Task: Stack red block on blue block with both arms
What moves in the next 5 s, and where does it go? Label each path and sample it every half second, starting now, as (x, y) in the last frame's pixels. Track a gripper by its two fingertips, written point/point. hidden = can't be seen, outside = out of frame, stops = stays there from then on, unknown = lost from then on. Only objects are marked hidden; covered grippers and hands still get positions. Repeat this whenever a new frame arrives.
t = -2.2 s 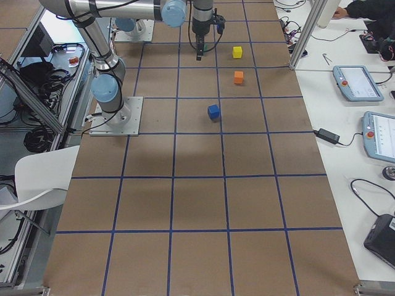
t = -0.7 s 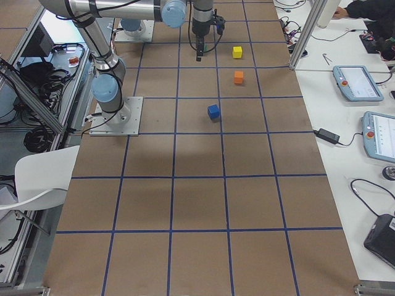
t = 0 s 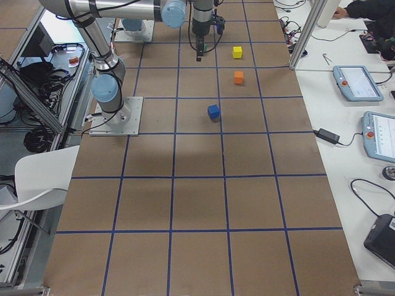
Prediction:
left gripper: (199, 61)/(199, 54) (199, 61)/(199, 54) (199, 61)/(200, 54) (199, 62)/(200, 54) (200, 62)/(200, 55) (200, 62)/(201, 55) (201, 64)/(202, 56) (203, 65)/(204, 58) (214, 63)/(214, 56) (221, 57)/(218, 50) (221, 58)/(217, 51)
right gripper: outside outside (207, 31)/(207, 27) (209, 37)/(209, 32) (213, 48)/(213, 43) (217, 58)/(217, 53) (219, 53)/(219, 47) (220, 43)/(220, 37) outside outside outside

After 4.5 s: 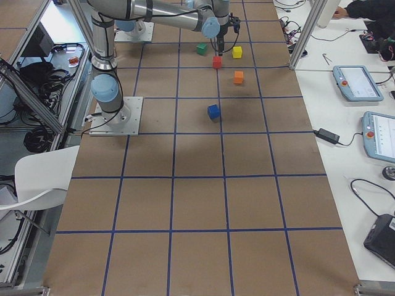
red block: (217, 62) (217, 62) (217, 62) (217, 62) (219, 59) (222, 55) (220, 70) (218, 91) (216, 105) stops
left gripper: (221, 56)/(218, 49) (222, 58)/(217, 52) (221, 61)/(217, 55) (220, 65)/(216, 59) (222, 63)/(218, 57) (225, 57)/(221, 52) (224, 73)/(221, 67) (222, 94)/(219, 88) (221, 108)/(217, 102) stops

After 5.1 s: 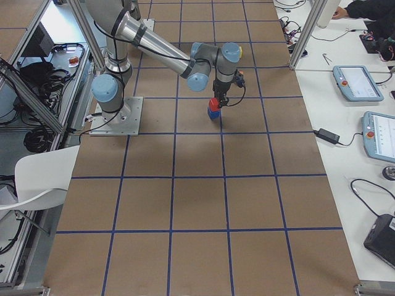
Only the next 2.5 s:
left gripper: (219, 108)/(215, 102) (218, 103)/(214, 96) (218, 99)/(213, 91) (215, 88)/(211, 80) (211, 72)/(208, 64) (207, 57)/(206, 49)

